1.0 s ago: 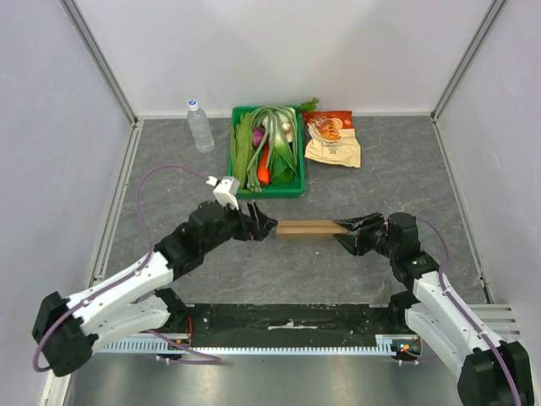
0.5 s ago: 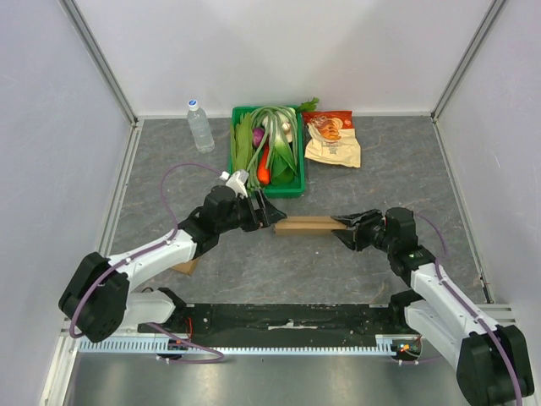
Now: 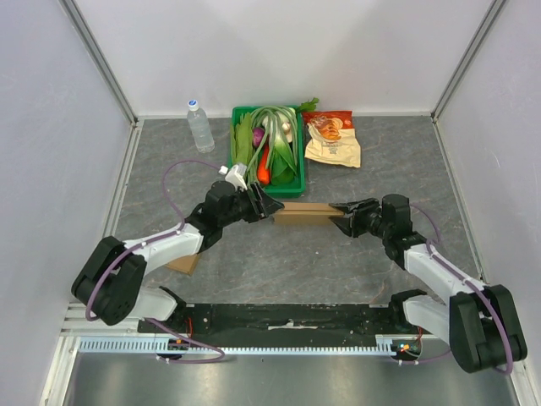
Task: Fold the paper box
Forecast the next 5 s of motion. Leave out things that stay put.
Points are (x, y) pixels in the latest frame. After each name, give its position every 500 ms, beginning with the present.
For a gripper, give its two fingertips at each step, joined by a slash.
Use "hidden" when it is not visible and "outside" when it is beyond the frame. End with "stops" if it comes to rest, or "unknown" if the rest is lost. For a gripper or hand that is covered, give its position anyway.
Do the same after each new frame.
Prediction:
brown cardboard box: (308, 213) (307, 211) (307, 210) (307, 209) (307, 209) (303, 210) (303, 216) (305, 224) (305, 226) (350, 228) (399, 234)
robot's left gripper: (274, 209)/(283, 206) (273, 209)/(286, 206) (265, 204)/(274, 198) (268, 210)/(276, 203) (273, 212)/(276, 208) (266, 204)/(277, 199) (265, 218)/(273, 215) (244, 224)/(259, 222) (263, 232)/(277, 227) (309, 229)/(319, 226) (373, 229)/(384, 228)
robot's right gripper: (331, 207)/(330, 218) (331, 199)/(332, 215) (330, 198)/(334, 217) (329, 197)/(333, 216) (329, 197)/(332, 214) (324, 198)/(332, 214) (324, 206)/(331, 217) (341, 212)/(362, 218) (332, 216)/(347, 219) (364, 221)/(376, 228) (433, 224)/(444, 238)

